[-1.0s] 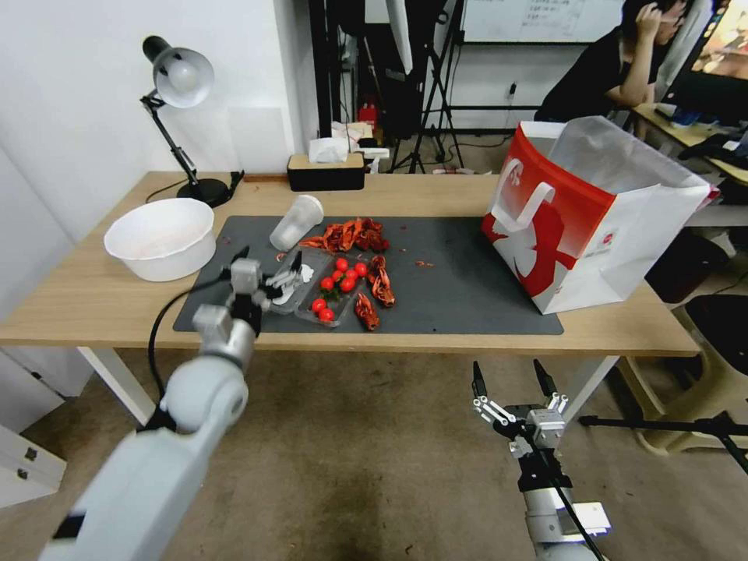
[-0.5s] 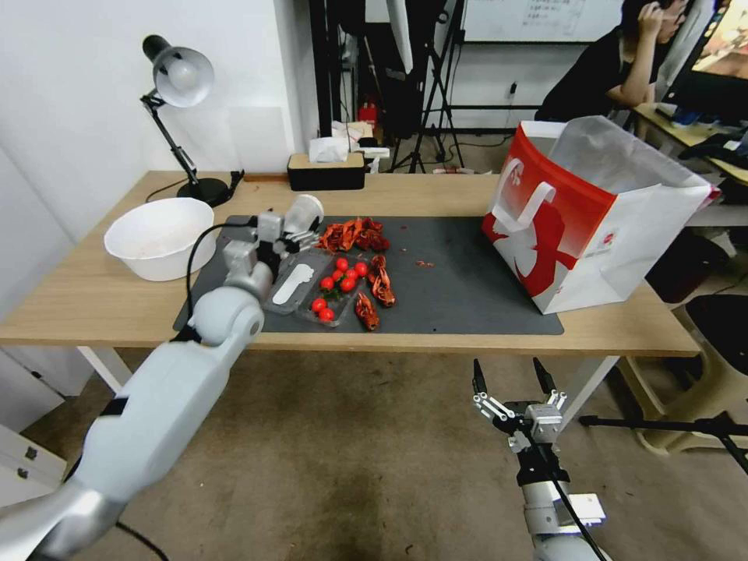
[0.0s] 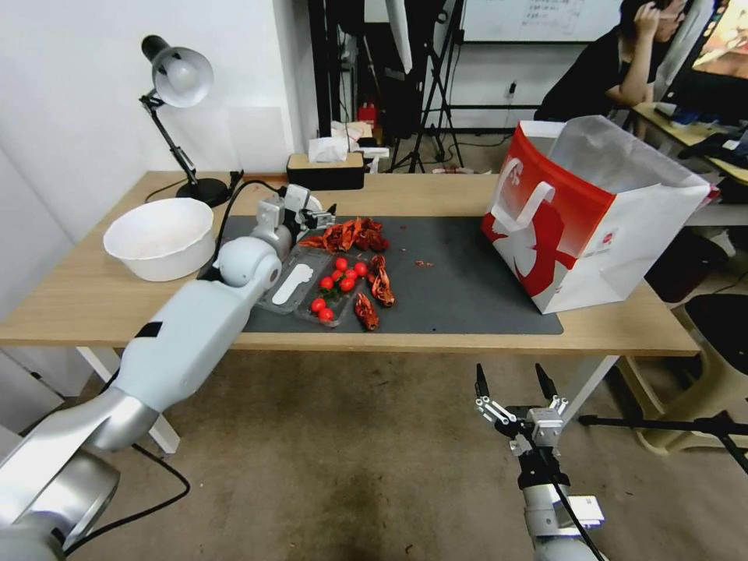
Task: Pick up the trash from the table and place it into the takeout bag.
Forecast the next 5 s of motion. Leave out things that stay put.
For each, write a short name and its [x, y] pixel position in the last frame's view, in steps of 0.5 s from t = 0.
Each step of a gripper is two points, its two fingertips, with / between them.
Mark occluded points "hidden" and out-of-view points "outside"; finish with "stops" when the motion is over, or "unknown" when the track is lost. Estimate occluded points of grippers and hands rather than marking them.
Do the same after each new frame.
translucent plastic cup: [297, 222] [297, 222] [297, 222] [317, 207] [366, 171] [414, 134] [492, 105] [578, 111] [584, 127] [601, 101] [634, 104]
robot's left gripper: [295, 192]/[335, 204] [284, 200]/[323, 213] [291, 204]/[329, 216] [293, 206]/[325, 217] [303, 211]/[317, 215] [344, 152]/[346, 152] [527, 89]/[527, 89] [603, 97]/[603, 98] [603, 120]/[604, 120] [594, 124]/[594, 124] [642, 82]/[642, 82]
robot's right gripper: [538, 364]/[481, 364] [537, 364]/[481, 365] [538, 364]/[482, 366] [537, 365]/[481, 366] [536, 364]/[481, 365] [535, 366]/[479, 368] [537, 369]/[481, 369] [532, 374]/[477, 374] stops

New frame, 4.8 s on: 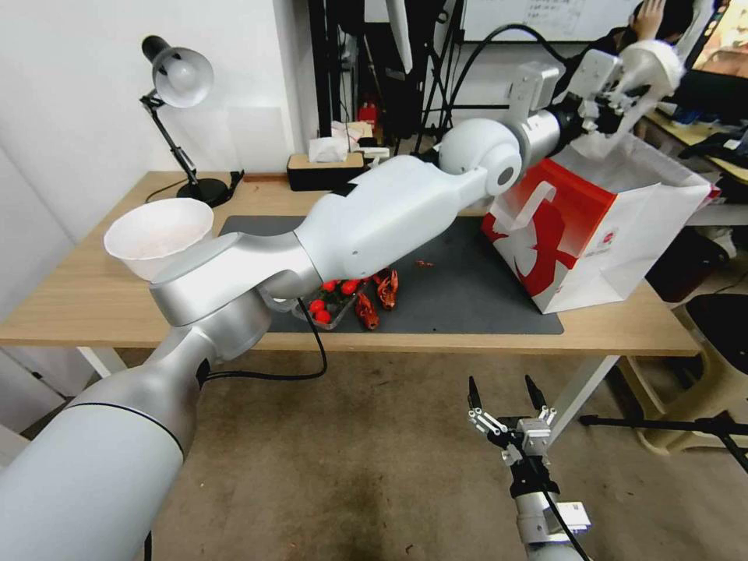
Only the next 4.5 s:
translucent plastic cup: [630, 99] [640, 111] [647, 120] hidden hidden hidden hidden hidden hidden hidden
robot's left gripper: [626, 64]/[626, 64] [649, 88]/[667, 94] [629, 86]/[685, 104] [608, 90]/[676, 112] [594, 89]/[660, 110] [441, 94]/[493, 109] [284, 179]/[333, 195] [220, 271]/[274, 281] [194, 334]/[250, 340] [195, 359]/[248, 364]
robot's right gripper: [526, 374]/[472, 375] [528, 377]/[474, 378] [527, 378]/[472, 379] [527, 378]/[472, 379] [527, 378]/[472, 379] [525, 374]/[470, 376] [524, 364]/[469, 367] [524, 364]/[468, 368] [531, 362]/[474, 366] [533, 351]/[475, 355]

